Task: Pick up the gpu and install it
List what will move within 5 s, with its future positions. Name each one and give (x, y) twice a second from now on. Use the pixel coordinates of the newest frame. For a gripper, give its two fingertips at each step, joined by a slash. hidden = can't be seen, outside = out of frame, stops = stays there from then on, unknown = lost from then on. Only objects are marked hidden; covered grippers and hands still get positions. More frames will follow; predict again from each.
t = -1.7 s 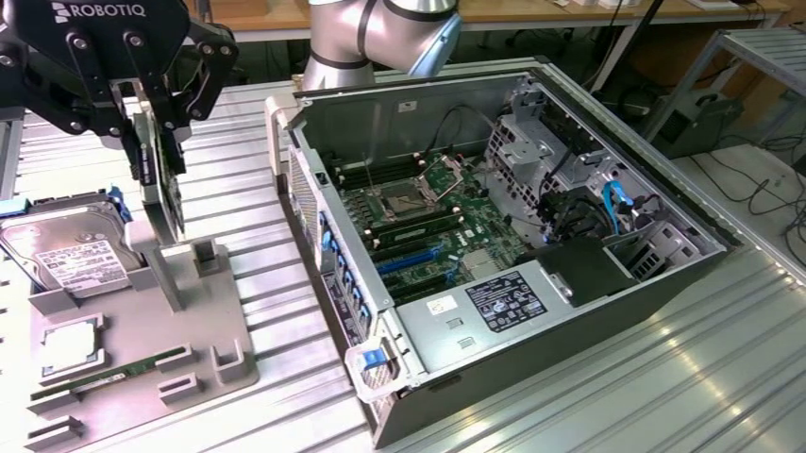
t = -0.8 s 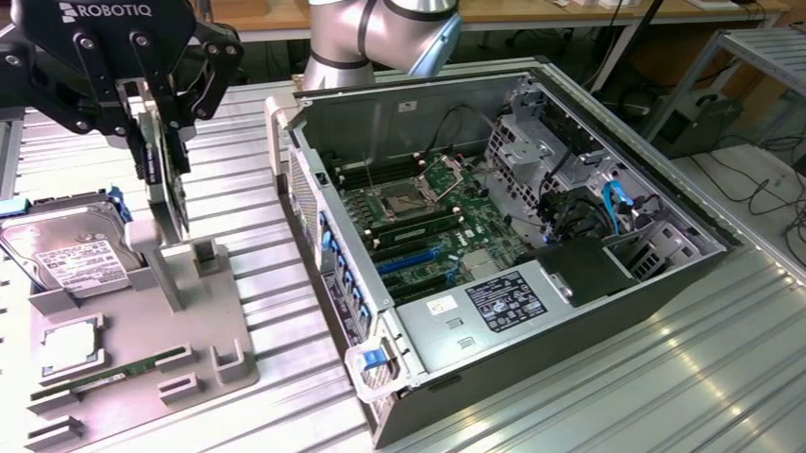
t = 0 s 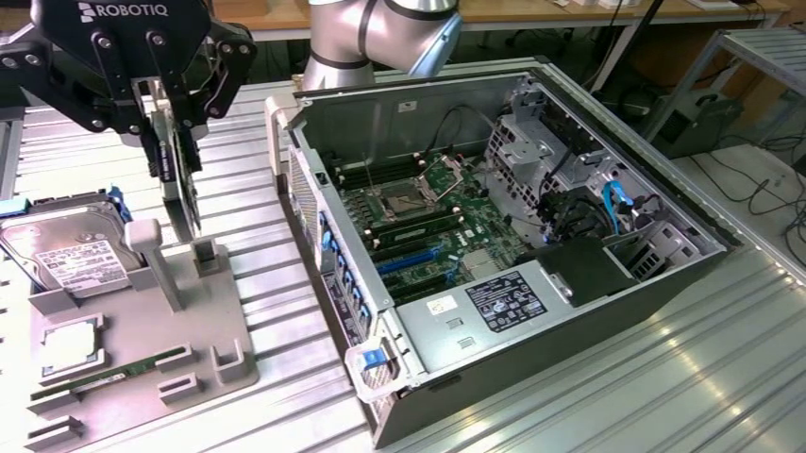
graphics card with fan: (174, 167) (182, 165) (191, 164) (199, 162) (208, 161) (215, 159) (222, 159) (228, 157) (233, 156) (259, 153) (285, 149)
gripper: (193, 165)/(167, 169) (201, 164)/(175, 168) (209, 162)/(183, 166) (217, 161)/(192, 165) (225, 160)/(200, 164) (232, 159)/(207, 162) (238, 158)/(214, 161) (243, 157)/(219, 161) (247, 156)/(223, 160) (265, 153)/(242, 157) (296, 148)/(274, 151)

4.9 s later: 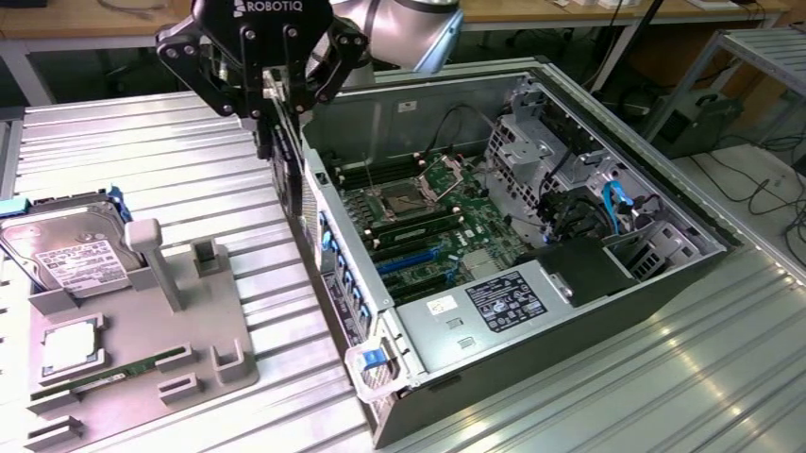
graphics card with fan: (283, 150) (294, 148) (304, 147) (314, 146) (323, 144) (330, 143) (336, 142) (343, 141) (350, 139) (357, 138) (363, 137)
gripper: (293, 148)/(271, 152) (311, 146)/(290, 149) (317, 145)/(296, 148) (324, 144)/(303, 147) (333, 142)/(312, 146) (340, 141)/(320, 145) (347, 140)/(327, 144) (352, 140)/(333, 144) (356, 139)/(337, 143) (362, 138)/(343, 142) (367, 138)/(349, 142)

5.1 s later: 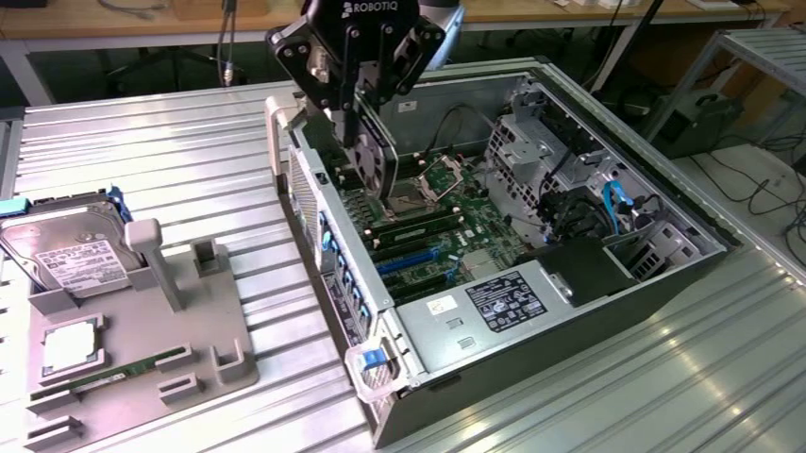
graphics card with fan: (364, 137) (370, 136) (378, 135) (385, 134) (394, 133) (405, 131) (417, 129) (429, 127) (439, 126) (445, 125) (450, 124)
gripper: (369, 137)/(350, 142) (375, 137)/(357, 141) (381, 136)/(364, 140) (387, 135)/(369, 139) (403, 133)/(386, 137) (417, 131)/(400, 135) (425, 130)/(409, 134) (432, 130)/(417, 134) (445, 128)/(429, 132) (451, 127)/(436, 131) (457, 126)/(442, 130)

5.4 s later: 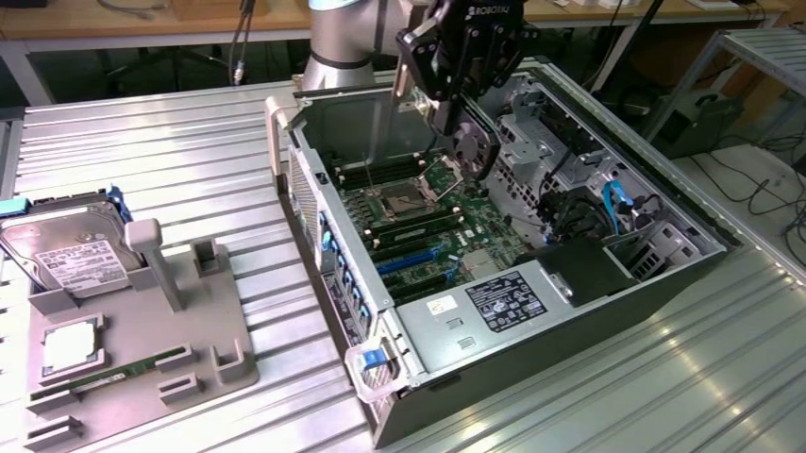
graphics card with fan: (455, 123) (464, 122) (473, 120) (482, 118) (487, 117) (492, 116) stops
gripper: (461, 126)/(447, 129) (469, 124)/(455, 128) (479, 123)/(465, 127) (490, 121)/(476, 125) (500, 120)/(486, 123) stops

